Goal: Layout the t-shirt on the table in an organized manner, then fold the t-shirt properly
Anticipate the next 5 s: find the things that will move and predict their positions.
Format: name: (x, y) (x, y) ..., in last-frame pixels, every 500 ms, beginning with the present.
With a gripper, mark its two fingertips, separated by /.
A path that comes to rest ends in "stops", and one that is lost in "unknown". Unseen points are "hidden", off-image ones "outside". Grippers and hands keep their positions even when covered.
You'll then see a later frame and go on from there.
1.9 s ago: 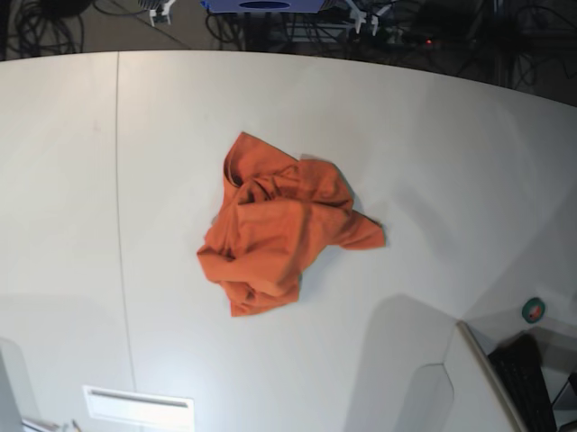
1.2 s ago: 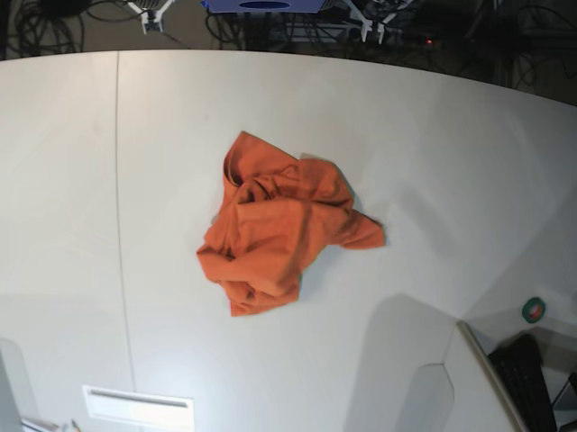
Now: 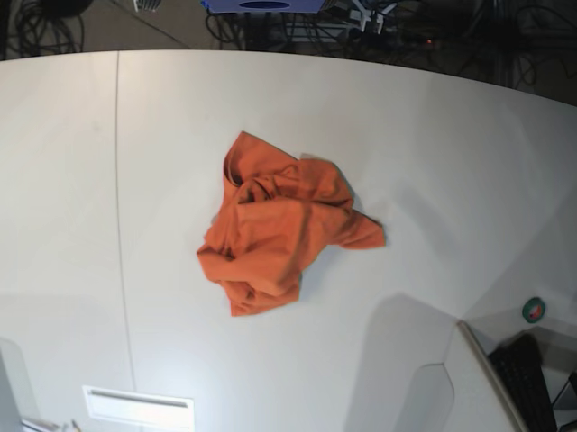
robot's left gripper: outside outside outside (409, 37)/(408, 37) (486, 80)/(456, 82) (491, 140)/(460, 141) (461, 132)/(460, 132) (473, 121)/(472, 121) (507, 114)/(507, 114) (507, 113)/(506, 113) (505, 121)/(505, 121)
robot's right gripper: outside outside outside (161, 73)/(160, 73) (251, 141)/(205, 157) (240, 189)/(217, 195) (241, 182)/(214, 191) (263, 160)/(235, 172) (311, 176)/(286, 192) (322, 171)/(299, 186) (319, 201)/(317, 203)

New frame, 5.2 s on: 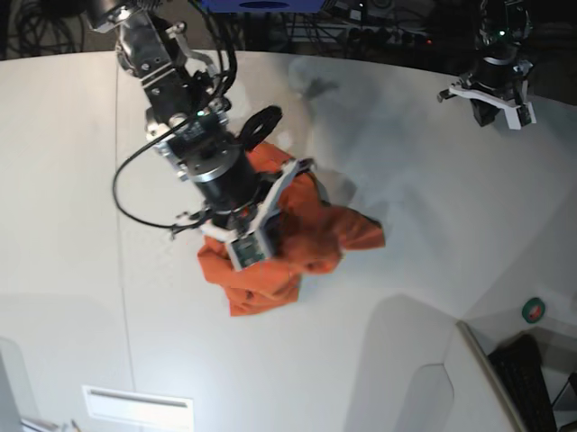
orange t-shirt: (278, 232) (245, 239) (246, 233) (247, 229) (247, 228) (248, 261) (251, 317) (253, 372) (203, 416) (231, 266) (291, 249)
robot's left gripper: (482, 122)/(482, 122) (400, 158)/(400, 158) (402, 160)/(402, 160) (375, 195)/(355, 199) (347, 203)/(328, 209) (324, 204)/(312, 206) (318, 300)/(317, 301) outside outside (352, 236)/(350, 236) (439, 210)/(438, 210)
robot's right gripper: (277, 251)/(275, 252) (124, 301)/(121, 301) (127, 268)/(124, 268) (128, 258)/(125, 259) (128, 254)/(126, 254) (130, 254)/(128, 254) (139, 317)/(137, 317) outside outside (126, 184)/(124, 184) (281, 114)/(279, 115)

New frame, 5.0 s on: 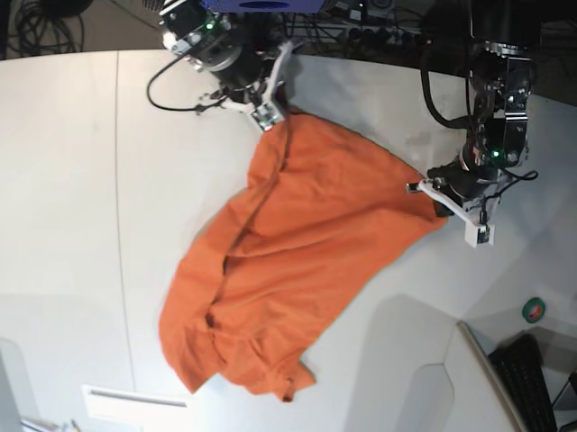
orange t-shirt: (291, 249) (324, 249) (340, 249) (340, 249) (340, 247) (341, 246) (329, 234) (318, 224) (315, 224) (316, 228) (320, 219)
robot's left gripper: (439, 210)/(438, 210) (492, 245)/(491, 246) (552, 233)/(521, 243) (412, 159)/(412, 159) (444, 164)/(444, 164) (403, 154)/(403, 154) (428, 162)/(428, 162) (422, 180)/(422, 180) (414, 155)/(413, 155) (436, 169)/(436, 169) (445, 201)/(445, 201)
robot's right gripper: (281, 114)/(279, 115) (322, 103)/(299, 127) (224, 190)/(221, 192) (201, 270)/(200, 270) (222, 310)/(222, 310) (217, 274)/(216, 275) (202, 243)/(201, 244) (187, 242)/(186, 242) (185, 248)/(184, 248) (175, 243)/(175, 243) (183, 187)/(182, 188)

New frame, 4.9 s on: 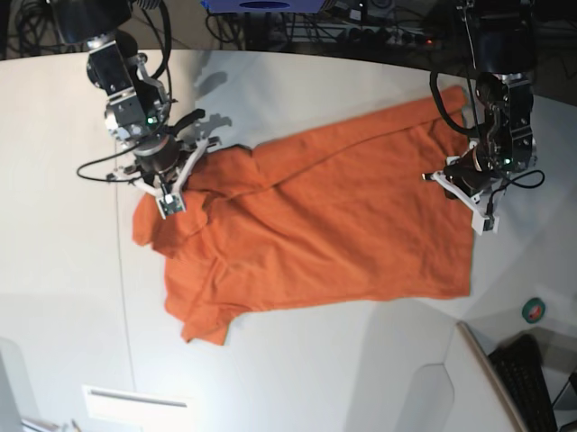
robot's left gripper: (446, 193)/(446, 193) (445, 189)/(445, 189) (425, 185)/(425, 185) (382, 171)/(382, 171) (383, 162)/(382, 162) (395, 119)/(395, 119) stops
robot's right gripper: (180, 196)/(179, 196) (159, 226)/(158, 227) (112, 212)/(112, 212) (97, 171)/(97, 171) (95, 147)/(94, 147) (98, 164)/(98, 164) stops

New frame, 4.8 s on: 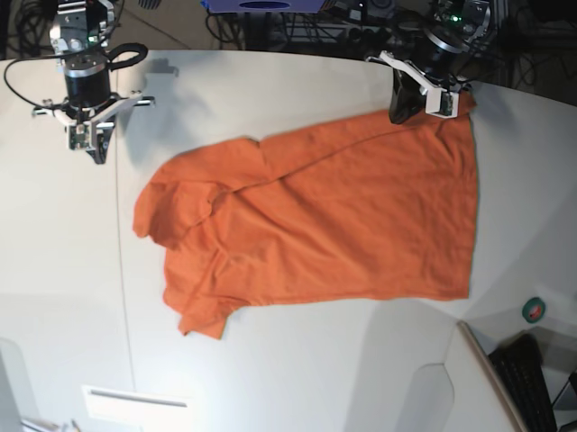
robot's left gripper: (395, 120)/(395, 120) (395, 120)/(395, 120) (394, 126)/(394, 126) (395, 126)/(394, 126) (394, 126)/(394, 126) (395, 126)/(394, 126) (394, 128)/(394, 128) (395, 128)/(395, 128) (395, 128)/(395, 128) (400, 140)/(400, 140) (398, 135)/(398, 135)
robot's right gripper: (99, 164)/(98, 164) (99, 164)/(99, 164) (99, 165)/(99, 165) (99, 164)/(99, 165) (99, 165)/(99, 165) (99, 165)/(99, 165) (112, 141)/(111, 141) (98, 123)/(97, 123) (91, 129)/(90, 129) (90, 116)/(89, 117) (114, 142)/(114, 142)

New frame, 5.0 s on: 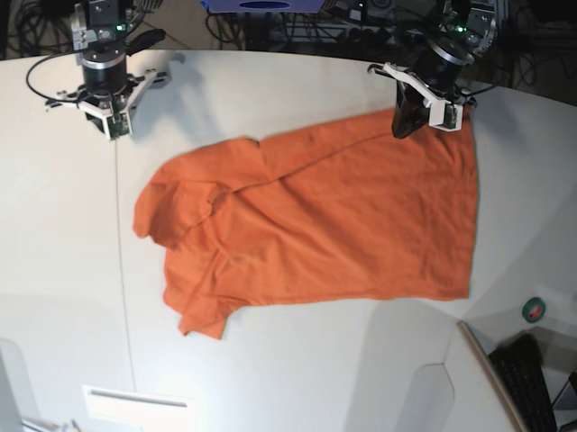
robot's left gripper: (398, 135)/(398, 135) (411, 158)/(411, 158) (401, 154)/(401, 154) (431, 158)/(430, 158) (423, 155)/(423, 155) (406, 146)/(406, 146) (403, 158)/(403, 158) (403, 163)/(403, 163) (406, 160)/(405, 160) (405, 153)/(405, 153) (410, 146)/(398, 145)
robot's right gripper: (114, 142)/(114, 142) (114, 168)/(113, 167) (107, 172)/(107, 171) (110, 170)/(110, 170) (111, 170)/(111, 170) (123, 173)/(122, 172) (121, 181)/(120, 181) (125, 185)/(124, 185) (128, 199)/(128, 199) stops

